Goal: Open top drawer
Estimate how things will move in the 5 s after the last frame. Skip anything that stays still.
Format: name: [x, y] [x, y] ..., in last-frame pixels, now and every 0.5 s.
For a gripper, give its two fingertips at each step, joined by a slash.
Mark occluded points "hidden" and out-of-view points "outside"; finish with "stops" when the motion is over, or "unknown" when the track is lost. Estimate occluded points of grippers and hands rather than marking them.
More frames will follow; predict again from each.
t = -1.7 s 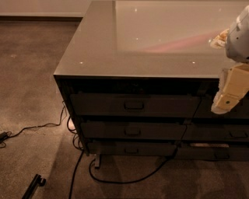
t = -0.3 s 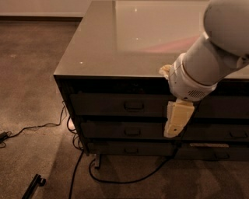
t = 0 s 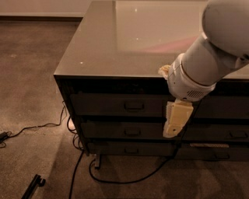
robot gripper: [168, 136]/[160, 72] [169, 141]/[164, 79] [164, 142]/[160, 85] [156, 138]/[154, 84] [149, 134]/[148, 83] [148, 140]/[147, 91] [145, 138]/[145, 92] [142, 133]/[142, 90] [143, 131]/[142, 89] [143, 131]/[144, 90] [144, 130]/[145, 91]

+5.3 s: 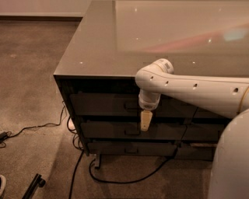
gray top drawer: [135, 103] [135, 104] [135, 107] [135, 111] [135, 112] [135, 116] [135, 122] stops
green chip bag: [130, 87] [130, 88] [130, 92] [130, 96] [130, 98] [131, 102] [131, 108] stops
robot gripper: [144, 130]/[146, 91] [146, 125]/[146, 96] [147, 123]/[147, 101] [148, 124]/[148, 105] [149, 124]/[149, 108] [152, 128]/[152, 113] [151, 143]/[151, 106] [150, 143]/[151, 104] [150, 143]/[151, 104] [151, 147]/[151, 107] [154, 152]/[154, 110]

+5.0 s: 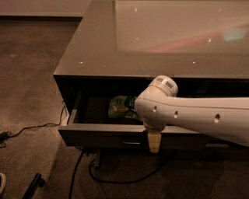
gray top drawer: [135, 122] [135, 122] [135, 122] [135, 122] [135, 122] [135, 122] [135, 122] [135, 127] [136, 130] [136, 132] [136, 128]
green chip bag: [131, 108] [131, 108] [131, 108] [131, 108] [131, 108] [131, 109] [131, 109] [131, 114] [131, 119] [131, 122] [131, 117]
robot gripper: [154, 152]/[154, 110] [156, 155]/[155, 112] [160, 156]/[159, 113] [164, 157]/[164, 114] [163, 159]/[163, 116] [161, 158]/[161, 119] [161, 154]/[161, 125] [163, 151]/[163, 134] [165, 157]/[164, 139] [165, 160]/[165, 143] [166, 166]/[165, 136]

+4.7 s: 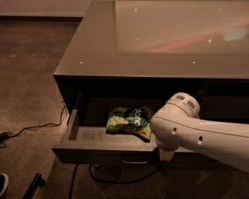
gray top drawer: [136, 132] [135, 127] [135, 125] [135, 126] [136, 129] stops
green chip bag: [131, 122] [131, 114] [131, 112] [131, 113] [131, 118] [131, 120] stops
robot gripper: [165, 160]/[165, 143] [166, 169]/[166, 132] [166, 170]/[166, 129] [167, 166]/[167, 132] [168, 161]/[168, 138] [169, 164]/[168, 138] [170, 172]/[170, 135] [172, 180]/[173, 130] [172, 179]/[173, 127] [173, 175]/[174, 124] [175, 166]/[176, 120]

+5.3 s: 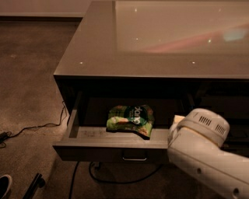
robot gripper: [176, 157]/[178, 116] [178, 143]/[180, 119] [181, 134]/[181, 126] [179, 134]/[180, 126] [175, 133]/[175, 127] [174, 132]/[175, 126] [172, 131]/[173, 126] [166, 130]/[167, 125] [161, 129]/[161, 124] [161, 130]/[161, 125] [162, 132]/[162, 127]

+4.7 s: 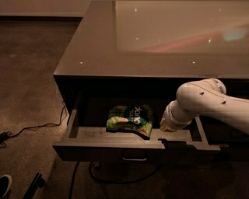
gray top drawer: [136, 130] [136, 130] [136, 131] [136, 133] [136, 135] [136, 135] [136, 135] [136, 136] [136, 139] [136, 141] [136, 142]
green chip bag: [131, 120] [131, 120] [131, 121] [131, 123] [131, 126] [131, 126] [131, 126] [131, 128] [131, 132] [131, 135] [131, 136]
robot gripper: [162, 130]/[161, 125] [163, 133]/[162, 128] [165, 139]/[165, 134] [167, 142]/[166, 137] [169, 147]/[168, 142] [167, 145]/[167, 140] [166, 145]/[165, 141] [165, 148]/[164, 143] [166, 153]/[165, 148] [167, 157]/[166, 152] [167, 158]/[166, 153]

